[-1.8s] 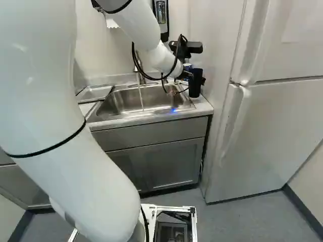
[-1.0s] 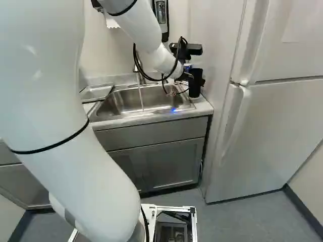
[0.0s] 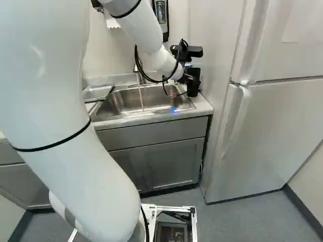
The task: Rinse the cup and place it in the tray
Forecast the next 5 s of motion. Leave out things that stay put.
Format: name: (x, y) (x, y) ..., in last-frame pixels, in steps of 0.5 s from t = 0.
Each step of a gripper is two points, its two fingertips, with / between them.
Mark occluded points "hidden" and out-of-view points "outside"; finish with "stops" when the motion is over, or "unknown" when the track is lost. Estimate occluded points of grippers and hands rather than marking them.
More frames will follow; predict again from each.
dark blue cup: (193, 82) (193, 82) (193, 76) (189, 70) (182, 67) (175, 71) (173, 77) (173, 82) (172, 84) (167, 85) (161, 87)
black two-finger gripper: (199, 83)/(190, 80) (199, 83)/(190, 80) (199, 77)/(190, 74) (195, 71)/(185, 68) (188, 69)/(178, 66) (181, 73)/(170, 70) (180, 78)/(169, 76) (180, 83)/(169, 81) (179, 85)/(168, 82) (173, 85)/(162, 83) (167, 86)/(156, 85)

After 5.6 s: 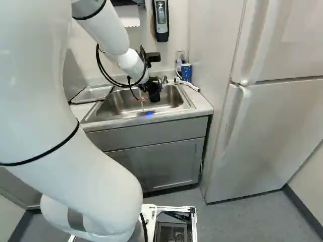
dark blue cup: (154, 89) (150, 91) (146, 92) (142, 93) (140, 93) stops
black two-finger gripper: (160, 88)/(149, 88) (156, 89)/(145, 89) (152, 90)/(141, 90) (148, 91)/(137, 91) (145, 91)/(134, 91) stops

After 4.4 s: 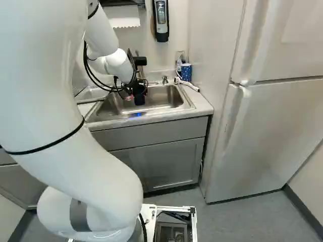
dark blue cup: (139, 93) (139, 93) (139, 93) (139, 93) (136, 93) (128, 93) (120, 92) (115, 87) (113, 81) (111, 75) (110, 69)
black two-finger gripper: (145, 91)/(133, 91) (145, 91)/(133, 91) (145, 91)/(133, 91) (145, 91)/(133, 91) (142, 91)/(130, 91) (134, 90)/(122, 91) (126, 89)/(114, 90) (121, 84)/(109, 85) (119, 78)/(106, 79) (118, 71)/(104, 72) (116, 65)/(102, 66)

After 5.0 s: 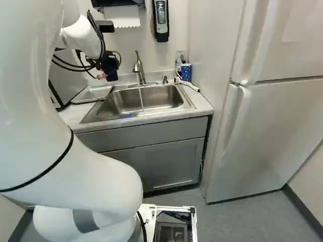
black two-finger gripper: (116, 65)/(102, 66) (116, 64)/(102, 65) (117, 66)/(103, 64) (116, 67)/(104, 63) (115, 69)/(105, 61) (114, 71)/(107, 60) (112, 72)/(109, 59) (110, 72)/(111, 59) (107, 71)/(113, 60) stops

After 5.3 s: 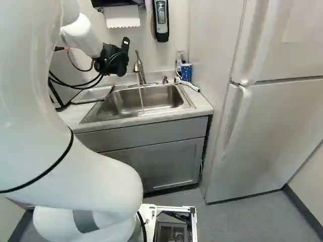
dark blue cup: (109, 65) (109, 66) (109, 67) (110, 67) (110, 67) (109, 68) (109, 68) (109, 68) (106, 67) (100, 66) (95, 64)
black two-finger gripper: (107, 72)/(113, 59) (110, 72)/(110, 59) (112, 72)/(109, 59) (114, 71)/(107, 60) (116, 69)/(105, 61) (116, 67)/(104, 63) (116, 65)/(103, 64) (116, 64)/(102, 65) (113, 62)/(99, 64) (107, 61)/(94, 63) (101, 60)/(88, 62)

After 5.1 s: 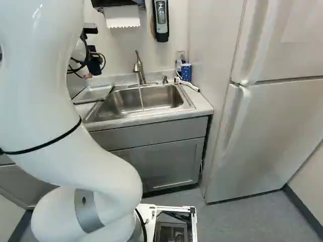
dark blue cup: (93, 64) (92, 66) (94, 72) (95, 77) (96, 82) (96, 84) stops
black two-finger gripper: (100, 60)/(86, 62) (98, 63)/(85, 65) (100, 69)/(87, 71) (102, 75)/(88, 77) (103, 80)/(89, 82) (107, 81)/(85, 84) (109, 80)/(83, 83) (108, 76)/(81, 79) (108, 70)/(81, 73) (111, 64)/(82, 67) (115, 56)/(86, 59)

